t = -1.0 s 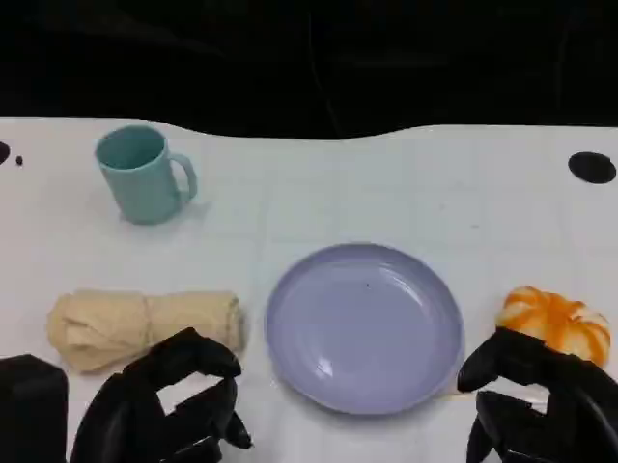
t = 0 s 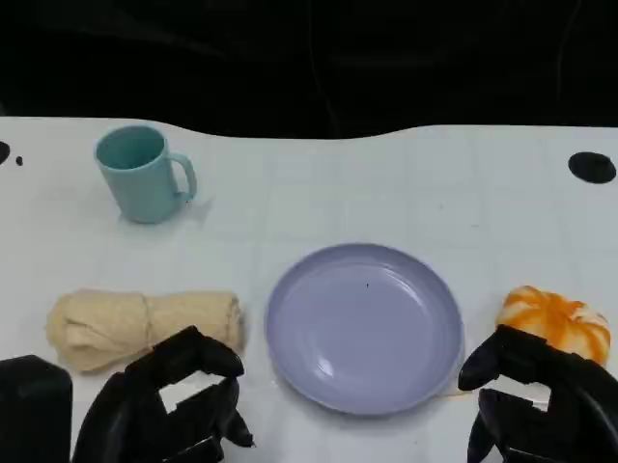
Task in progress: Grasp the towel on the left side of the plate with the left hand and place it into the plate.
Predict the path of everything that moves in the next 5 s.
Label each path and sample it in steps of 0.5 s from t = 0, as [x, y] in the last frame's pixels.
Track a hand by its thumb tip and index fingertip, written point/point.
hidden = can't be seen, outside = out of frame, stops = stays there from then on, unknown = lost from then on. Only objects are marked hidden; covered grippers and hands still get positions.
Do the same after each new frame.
rolled beige towel: [145, 328] [145, 328] [145, 328] [145, 328] [144, 327] [144, 325] [149, 328] [161, 296] [230, 263] [304, 267] [323, 302]
left black robot hand: [233, 381]/[239, 371] [218, 367]/[233, 316] [186, 384]/[186, 272] [164, 364]/[182, 246] [146, 350]/[182, 267] [141, 344]/[175, 286] [154, 355]/[180, 290] [174, 326]/[180, 255] [238, 294]/[252, 217] [304, 299]/[334, 226] [314, 325]/[363, 263]
right black robot hand: [483, 394]/[463, 385] [481, 397]/[461, 389] [475, 403]/[455, 395] [478, 401]/[459, 392] [478, 402]/[460, 392] [477, 401]/[460, 391] [475, 400]/[459, 390] [474, 400]/[458, 390] [477, 406]/[461, 396] [470, 418]/[453, 408] [463, 409]/[447, 401]

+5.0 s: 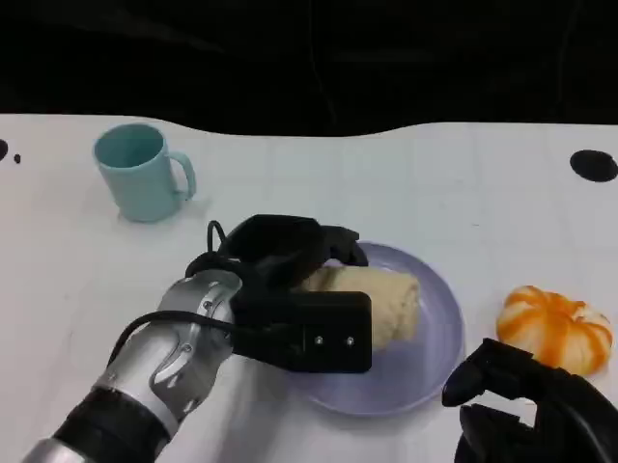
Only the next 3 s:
left black robot hand: [314, 325]/[363, 263] [313, 326]/[384, 230] [323, 337]/[355, 242] [261, 313]/[291, 313] [220, 359]/[242, 355] [212, 373]/[227, 367] [214, 378]/[227, 372]
right black robot hand: [463, 409]/[447, 401] [465, 409]/[448, 400] [468, 412]/[452, 403] [476, 408]/[460, 398] [474, 406]/[456, 397] [482, 400]/[463, 392] [485, 397]/[466, 390]

